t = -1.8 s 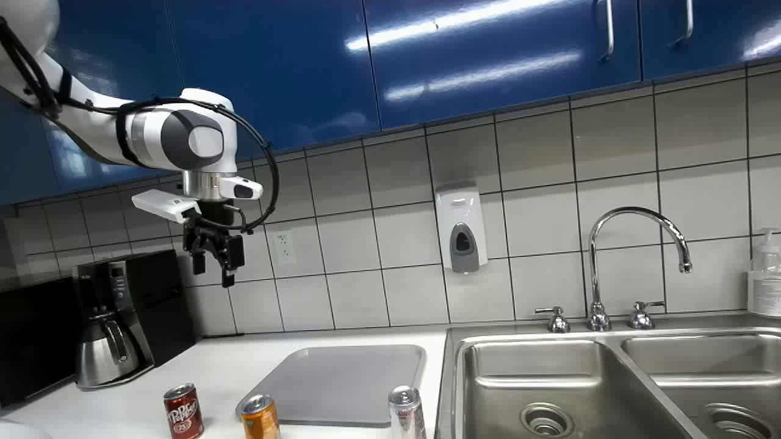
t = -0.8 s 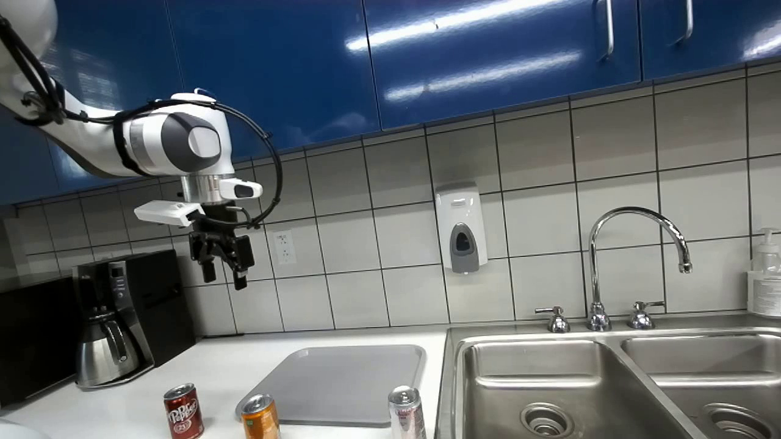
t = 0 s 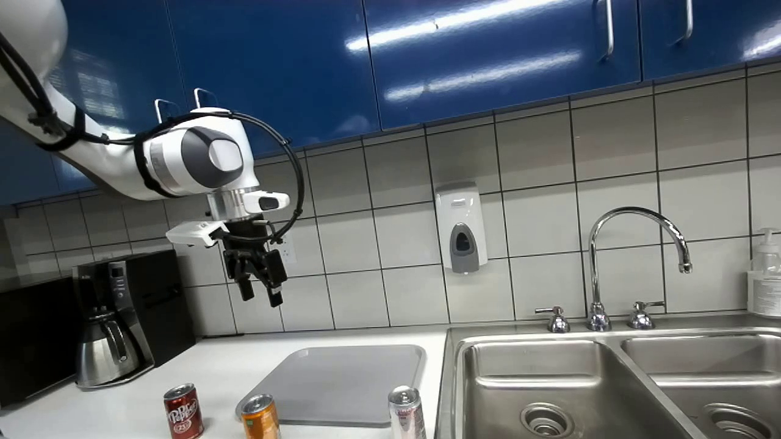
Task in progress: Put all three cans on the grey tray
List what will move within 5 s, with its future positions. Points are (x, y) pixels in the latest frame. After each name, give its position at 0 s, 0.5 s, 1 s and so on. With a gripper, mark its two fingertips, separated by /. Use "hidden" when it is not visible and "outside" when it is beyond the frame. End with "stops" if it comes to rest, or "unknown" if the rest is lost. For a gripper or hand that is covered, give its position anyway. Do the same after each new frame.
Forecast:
gripper: (278, 304)/(250, 300) (306, 312)/(278, 306) (335, 328)/(308, 318) (363, 346)/(336, 331) (384, 364)/(355, 345) (397, 384)/(368, 363) (403, 399)/(374, 377) (407, 404)/(377, 383) (412, 411)/(383, 389) (415, 419)/(386, 397) (421, 426)/(392, 403)

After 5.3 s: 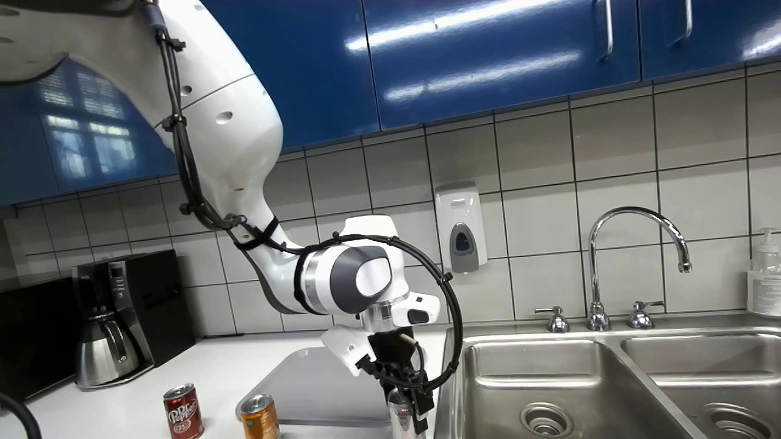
silver soda can: (408, 418) (409, 419) (410, 417) (403, 394) (397, 372) (385, 366) (382, 374) (381, 379) stops
gripper: (423, 430)/(393, 407) (419, 433)/(399, 418) (421, 428)/(401, 413) (419, 394)/(399, 381) (407, 375)/(388, 364) (394, 371)/(376, 360) (390, 379)/(373, 368) (390, 382)/(372, 371) (395, 372)/(370, 358) (392, 347)/(366, 335) (373, 328)/(346, 317)

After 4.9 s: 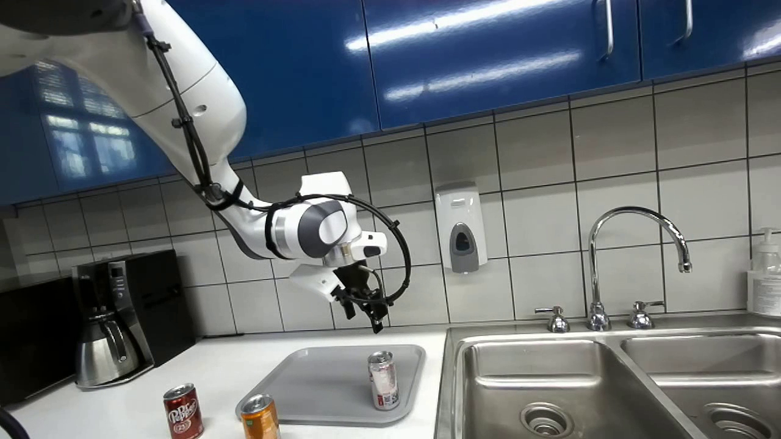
gripper: (379, 330)/(352, 319) (352, 324)/(324, 313) (321, 327)/(290, 316) (307, 342)/(272, 333) (301, 349)/(261, 347) (287, 359)/(246, 359) (278, 378)/(235, 379) (277, 390)/(231, 394) (276, 400)/(229, 406) (276, 412)/(229, 418) (279, 422)/(231, 430)

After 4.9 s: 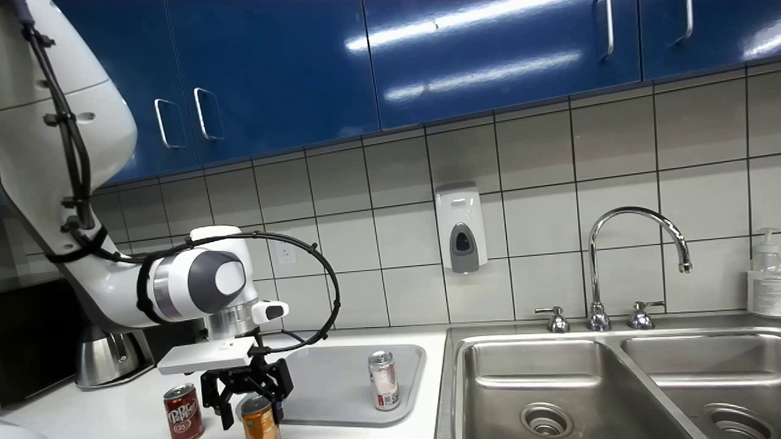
orange soda can: (261, 423) (261, 423) (261, 423) (262, 423) (263, 422) (265, 416) (268, 405) (279, 396) (293, 390) (307, 387) (320, 386)
gripper: (278, 420)/(231, 427) (281, 426)/(233, 434) (283, 426)/(237, 434) (279, 431)/(247, 436) (279, 430)/(248, 436) (280, 421)/(250, 426) (282, 405)/(252, 410) (292, 397)/(263, 401) (307, 388)/(279, 392) (319, 387)/(292, 390) (333, 387)/(307, 389)

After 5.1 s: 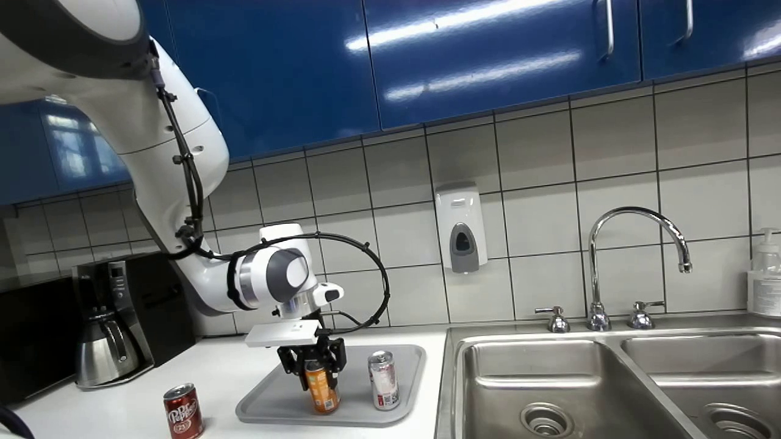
gripper: (334, 387)/(308, 389) (339, 384)/(313, 386) (346, 374)/(310, 377) (347, 356)/(312, 359) (340, 335)/(306, 338) (313, 331)/(278, 330) (293, 325)/(256, 325) (268, 316)/(231, 318) (270, 318)/(233, 320) (267, 320)/(230, 322) (244, 319)/(207, 327)

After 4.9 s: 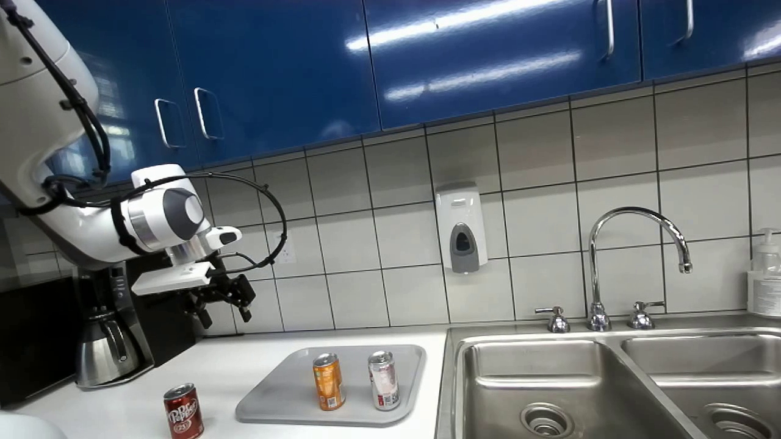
gripper: (247, 319)/(210, 326) (232, 324)/(194, 334) (220, 334)/(181, 342) (209, 345)/(168, 354) (197, 365)/(154, 374) (197, 377)/(154, 386) (198, 390)/(154, 400) (202, 402)/(158, 413) (206, 405)/(163, 415) (201, 409)/(172, 416) (204, 401)/(175, 408)

